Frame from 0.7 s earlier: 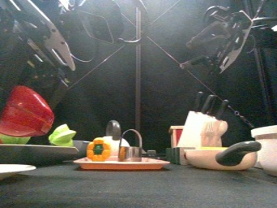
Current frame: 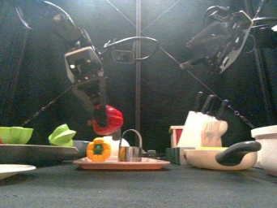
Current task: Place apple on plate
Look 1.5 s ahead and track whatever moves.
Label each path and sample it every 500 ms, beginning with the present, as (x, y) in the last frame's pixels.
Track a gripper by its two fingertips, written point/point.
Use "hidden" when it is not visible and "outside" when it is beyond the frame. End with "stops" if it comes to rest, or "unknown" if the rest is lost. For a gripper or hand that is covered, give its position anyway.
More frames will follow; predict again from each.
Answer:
red apple: (108, 120) (123, 138) (133, 147) (141, 150)
left gripper: (103, 127)/(92, 124) (122, 143)/(111, 138) (127, 145)/(117, 143) (128, 145)/(119, 147)

